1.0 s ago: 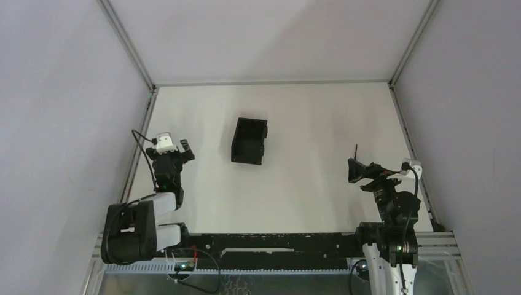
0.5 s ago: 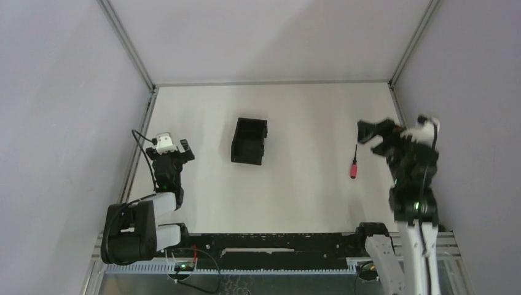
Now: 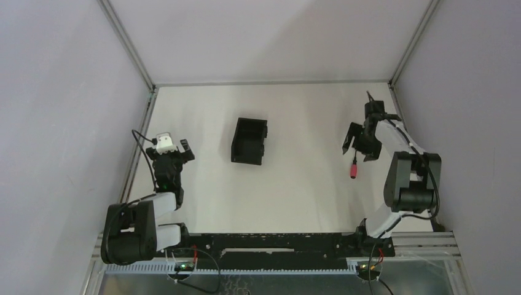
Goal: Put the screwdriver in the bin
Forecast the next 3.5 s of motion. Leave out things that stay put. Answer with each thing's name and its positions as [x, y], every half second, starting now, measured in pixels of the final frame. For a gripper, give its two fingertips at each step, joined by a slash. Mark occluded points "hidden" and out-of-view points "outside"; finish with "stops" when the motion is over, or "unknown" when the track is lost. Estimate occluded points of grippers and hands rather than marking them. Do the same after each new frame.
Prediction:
red-handled screwdriver: [354, 163] [353, 162] [365, 137] [335, 135] [256, 125] [247, 133] [249, 146] [249, 146]
right gripper: [344, 153]/[365, 161] [351, 161]/[356, 162] [363, 136]/[368, 138] [332, 135]/[338, 135] [254, 126]/[260, 125] [245, 133]/[250, 132] [247, 142]/[254, 140] [247, 124]/[263, 121]

